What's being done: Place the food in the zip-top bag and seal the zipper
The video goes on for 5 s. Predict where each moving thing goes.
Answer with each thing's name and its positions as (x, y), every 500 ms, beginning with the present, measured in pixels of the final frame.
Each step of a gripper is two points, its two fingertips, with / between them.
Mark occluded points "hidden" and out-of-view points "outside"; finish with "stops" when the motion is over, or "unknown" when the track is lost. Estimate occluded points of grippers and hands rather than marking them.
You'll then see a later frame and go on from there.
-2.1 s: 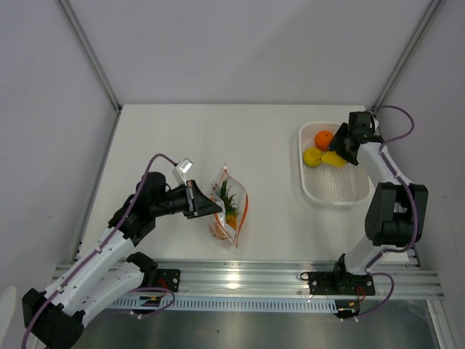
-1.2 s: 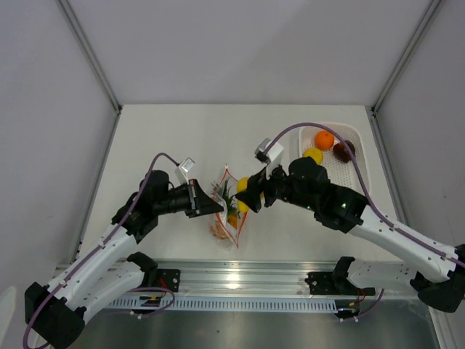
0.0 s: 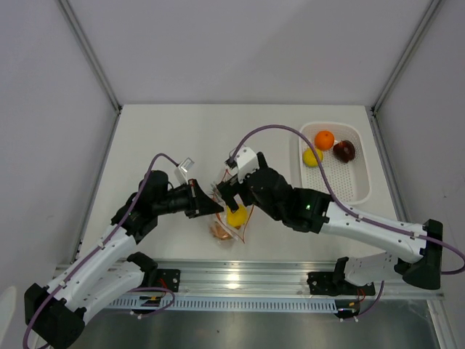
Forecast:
yellow-green round fruit: (312, 157) (312, 157) (312, 157) (310, 158) (311, 156) (315, 144) (294, 150) (255, 181) (241, 188) (226, 195) (231, 196)
robot's right gripper: (224, 190)/(247, 171) (293, 132)/(321, 137) (313, 139)/(332, 153) (304, 151)/(320, 165) (304, 151)/(317, 161) (313, 133)/(328, 144) (292, 139)/(307, 139) (241, 203)/(248, 185) (220, 213)/(229, 195) (218, 202)/(232, 187) (216, 194)/(236, 177)

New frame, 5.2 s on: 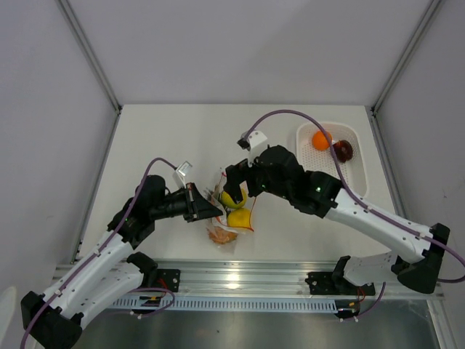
clear zip-top bag with orange zipper: (230, 211) (230, 209) (231, 205) (238, 206) (240, 207) (239, 209) (245, 207) (239, 209) stops
small toy pineapple: (221, 220) (221, 220) (226, 217) (241, 214) (246, 214) (245, 217) (254, 206) (246, 216) stops
yellow pear: (239, 219) (239, 219) (241, 218) (246, 221) (248, 224) (247, 227) (258, 221) (253, 223) stops
yellow-green round fruit: (233, 197) (233, 197) (230, 197) (233, 200) (233, 204) (230, 211) (236, 205) (230, 212) stops
robot's left gripper: (222, 212)/(222, 212) (223, 212)/(223, 212) (221, 209)/(221, 209) (224, 224)/(224, 224) (220, 203)/(220, 203) (223, 215)/(223, 215) (222, 217)/(222, 217) (223, 213)/(223, 213) (225, 212)/(225, 212) stops
robot's right gripper: (224, 188)/(247, 172) (245, 194)/(260, 188) (244, 191)/(244, 191) (251, 195)/(251, 195) (252, 184)/(252, 184) (252, 206)/(252, 206) (252, 195)/(252, 195) (251, 197)/(258, 193) (261, 140)/(287, 135) (319, 128)/(344, 134) (329, 143)/(353, 143)

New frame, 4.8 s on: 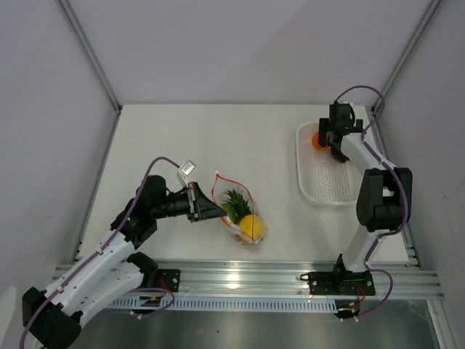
clear zip-top bag with orange zipper: (239, 209) (240, 210) (240, 210) (239, 210) (237, 212) (235, 213) (236, 213) (238, 209) (230, 215) stops
small toy pineapple: (245, 217) (245, 217) (245, 217) (244, 217) (243, 218) (242, 219) (241, 219) (238, 219) (227, 236) stops
yellow pear: (251, 226) (251, 226) (251, 226) (251, 226) (250, 227) (249, 229) (248, 227) (249, 223) (241, 227) stops
yellow-green round fruit: (230, 212) (231, 213) (231, 213) (230, 213) (228, 215) (226, 217) (227, 217) (227, 217) (212, 222) stops
dark red apple: (341, 151) (341, 151) hidden hidden hidden hidden hidden (273, 153) (248, 176) (241, 187) (233, 197)
robot's right gripper: (328, 144)/(352, 145) (329, 151)/(352, 149) (329, 152)/(352, 151) (332, 153)/(346, 152) (329, 146)/(345, 145) (320, 152)/(338, 151) (307, 163)/(324, 161) (270, 165)/(284, 155) (239, 205)/(246, 190) (233, 212)/(243, 197) (230, 204)/(246, 186)

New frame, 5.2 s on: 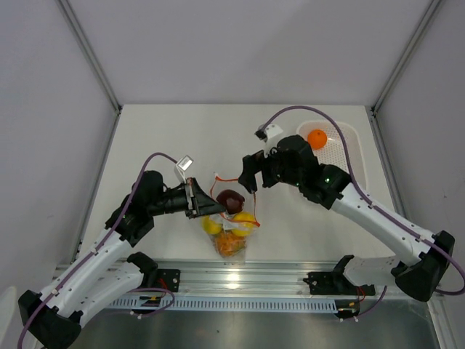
clear zip-top bag with orange zipper: (230, 218) (230, 219) (230, 220) (232, 220) (232, 220) (232, 221) (232, 222) (230, 223) (227, 226) (226, 227) (225, 228)
small toy pineapple: (230, 238) (229, 238) (229, 239) (230, 239) (230, 240) (230, 241) (229, 242) (229, 243) (228, 245) stops
yellow pear: (243, 225) (243, 225) (243, 227) (245, 227) (246, 228) (246, 229) (245, 230) (244, 231) (241, 233) stops
yellow-green round fruit: (212, 224) (212, 225) (212, 225) (213, 225) (214, 226) (213, 227) (212, 227) (211, 229) (209, 232) (208, 235) (207, 236)
dark red apple: (230, 201) (230, 203) (231, 204) (234, 204) (235, 204) (234, 206) (233, 207) (231, 208) (228, 210) (225, 211) (222, 212)
orange: (317, 140) (317, 140) (317, 140) (318, 137) (321, 137) (321, 137) (322, 138) (317, 140) (277, 165) (250, 188) (229, 211)
robot's left gripper: (225, 209)/(225, 209) (224, 211)/(224, 211) (225, 212)/(225, 212) (228, 212)/(228, 212) (229, 212)/(229, 212) (229, 212)/(229, 212) (228, 212)/(228, 212) (226, 214)/(226, 214) (221, 220)/(221, 220) (217, 225)/(217, 225) (215, 229)/(215, 229)
robot's right gripper: (240, 179)/(262, 167) (304, 129)/(328, 138) (319, 135)/(336, 150) (311, 139)/(324, 155) (318, 129)/(329, 145) (316, 131)/(326, 146) (316, 131)/(326, 143) (316, 130)/(329, 141) (275, 157)/(291, 156) (241, 207)/(255, 196) (221, 223)/(238, 210)

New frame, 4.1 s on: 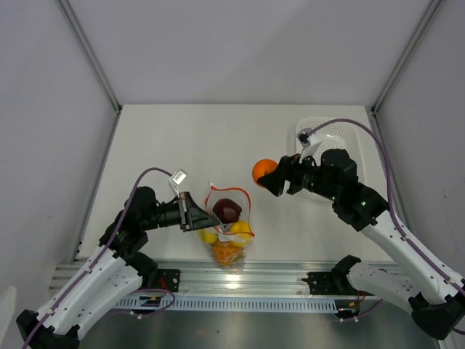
clear zip-top bag with orange zipper: (227, 226) (225, 227) (224, 228) (222, 229) (221, 229) (219, 231) (218, 232) (217, 235) (216, 238) stops
small toy pineapple: (227, 245) (227, 246) (226, 247) (225, 248) (224, 249) (223, 250) (222, 251) (223, 253) stops
yellow pear: (240, 233) (238, 233) (237, 234) (235, 236) (233, 235) (231, 236) (229, 238) stops
yellow-green round fruit: (209, 233) (208, 235) (207, 237) (206, 238) (206, 239) (205, 241) (204, 243) (202, 247) (200, 252) stops
dark red apple: (227, 211) (224, 212) (221, 213) (220, 214) (220, 214) (218, 216) (216, 218) (214, 221) (212, 224) (209, 226) (208, 226)
orange: (265, 172) (244, 195) (225, 215) (218, 226) (218, 227) (215, 229) (213, 230) (207, 230) (202, 230) (198, 231) (197, 231)
robot's left gripper: (219, 222)/(219, 222) (217, 226)/(217, 226) (214, 230)/(214, 230) (213, 231)/(213, 231) (212, 232)/(212, 232) (211, 233)/(211, 233) (209, 232)/(209, 232) (209, 230)/(209, 230) (206, 236)/(206, 236) stops
robot's right gripper: (260, 179)/(275, 172) (230, 218)/(244, 205) (219, 224)/(241, 208) (221, 227)/(247, 210) (234, 242)/(254, 223) (228, 247)/(242, 230) (234, 234)/(234, 234) (232, 239)/(232, 239) (210, 251)/(231, 226) (220, 194)/(246, 184) (210, 210)/(229, 200)

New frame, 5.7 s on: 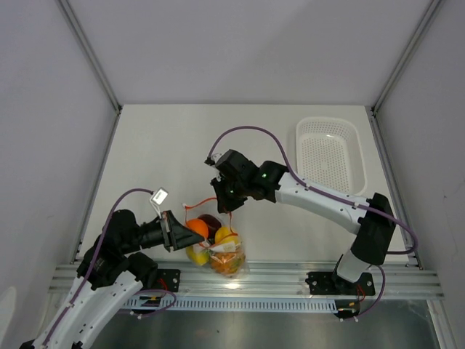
clear zip-top bag with orange zipper: (214, 238) (226, 223) (221, 237) (218, 238) (218, 239) (218, 239) (217, 240) (220, 241) (227, 245) (234, 245) (240, 246)
small toy pineapple: (225, 255) (232, 236) (219, 251) (219, 251) (219, 251) (219, 251) (219, 251) (219, 250) (220, 248) (224, 246) (229, 246)
yellow pear: (226, 238) (233, 237) (227, 252) (225, 253) (225, 253) (225, 252) (225, 252) (227, 253) (236, 257) (241, 259) (246, 261)
yellow-green round fruit: (198, 254) (218, 232) (212, 247) (209, 248) (209, 248) (209, 248) (209, 248) (211, 245) (214, 237) (220, 233) (226, 230)
dark red apple: (208, 226) (228, 206) hidden hidden (223, 222) (222, 222) (221, 221) (223, 223) (233, 229) hidden hidden
orange: (196, 230) (213, 212) (213, 218) (206, 221) (205, 221) (204, 221) (204, 221) (208, 224) (220, 229) (230, 234) (240, 237)
robot's left gripper: (204, 237)/(204, 237) (221, 219)/(221, 219) (214, 234)/(214, 234) (212, 240)/(212, 240) (213, 239)/(213, 239) (212, 238)/(212, 238) (213, 237)/(213, 237) (211, 237)/(211, 237) (200, 202)/(210, 217) (216, 204)/(227, 222) (230, 212)/(249, 228)
robot's right gripper: (219, 210)/(219, 210) (237, 223)/(237, 223) (218, 235)/(220, 235) (211, 227)/(237, 216) (206, 184)/(230, 184) (202, 190)/(216, 191) (200, 195)/(211, 195) (211, 196)/(211, 196) (229, 199)/(229, 199) (241, 198)/(241, 198) (255, 200)/(255, 200)

